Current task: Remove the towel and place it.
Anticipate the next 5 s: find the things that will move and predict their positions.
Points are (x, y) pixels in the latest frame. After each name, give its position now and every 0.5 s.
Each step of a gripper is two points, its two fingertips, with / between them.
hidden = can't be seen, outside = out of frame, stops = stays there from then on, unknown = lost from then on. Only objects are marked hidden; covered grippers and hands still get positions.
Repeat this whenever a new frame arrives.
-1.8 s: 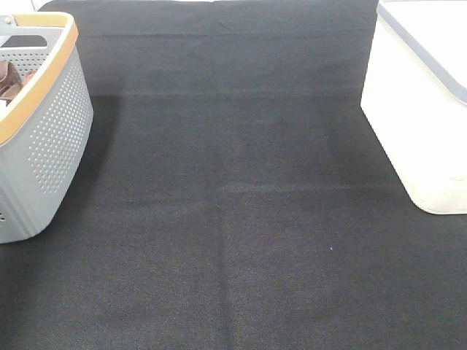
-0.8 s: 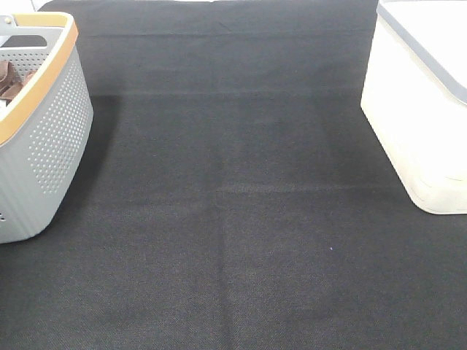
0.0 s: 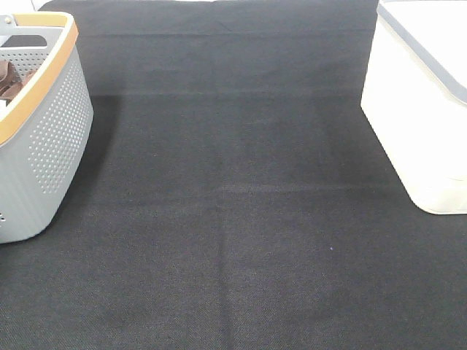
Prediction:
brown towel: (2, 106) (2, 106) (2, 106) (2, 106) (3, 105) (4, 102) (6, 89) (11, 66) (28, 19) (48, 32) (204, 34)

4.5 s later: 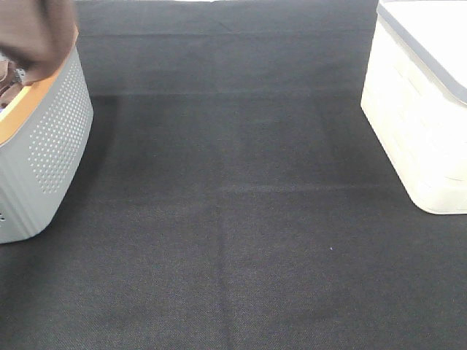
brown towel: (38, 32) (194, 33) (182, 46) (179, 54) (185, 59) (192, 60) (200, 61) (192, 60) (197, 78) (227, 83) (259, 81)
right gripper: outside outside (392, 102)/(426, 71) (337, 87)/(358, 64) (262, 66)/(264, 54) (239, 67)/(239, 57) (224, 71)/(225, 63) (224, 68)/(225, 59) (248, 104)/(248, 96) (292, 102)/(291, 94) (332, 84)/(329, 76)

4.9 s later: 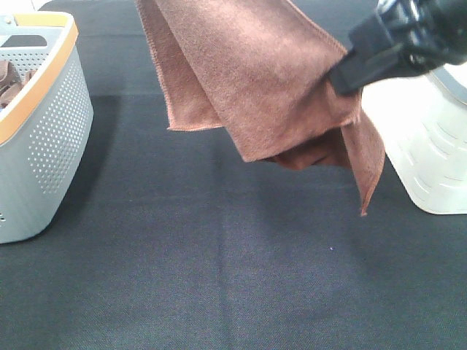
brown towel: (261, 82) (242, 77) (222, 72) (205, 62) (205, 61) (216, 65) (215, 66) (219, 81) (222, 81) (217, 71) (209, 65)
right gripper: (336, 85)/(333, 77) (305, 78)/(303, 70) (274, 72)/(274, 63) (248, 62)/(249, 52) (243, 66)/(245, 56) (257, 71)/(257, 62) (264, 66)/(264, 58) (273, 86)/(272, 77) (278, 94)/(277, 85) (271, 89)/(270, 81) (264, 85)/(263, 76)

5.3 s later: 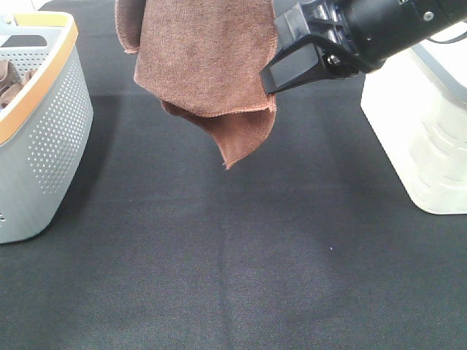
brown towel: (207, 64) (221, 71) (229, 77) (234, 83) (237, 67) (235, 56) (245, 84) (238, 127) (234, 168) (241, 194) (241, 194)
left gripper: outside outside outside outside outside outside (164, 63)/(170, 60) (151, 138)/(158, 137) (135, 199)/(151, 203) (108, 205)/(147, 218) (62, 152)/(89, 154)
right gripper: (266, 83)/(265, 74) (301, 102)/(299, 94) (349, 93)/(345, 85) (394, 20)/(390, 15) outside outside (325, 37)/(331, 36) (336, 110)/(342, 108) (345, 172)/(357, 169) (354, 195)/(381, 185) (394, 171)/(405, 160)

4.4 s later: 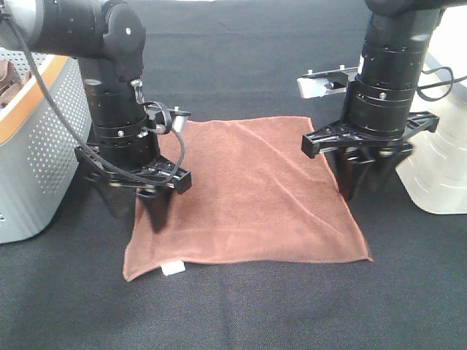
left gripper: (117, 216)/(158, 230) (71, 163)/(101, 167) (26, 110)/(43, 103) outside outside outside outside outside outside outside outside
right gripper: (347, 200)/(377, 190) (386, 175)/(400, 165) (425, 151)/(424, 140) outside outside outside outside outside outside outside outside

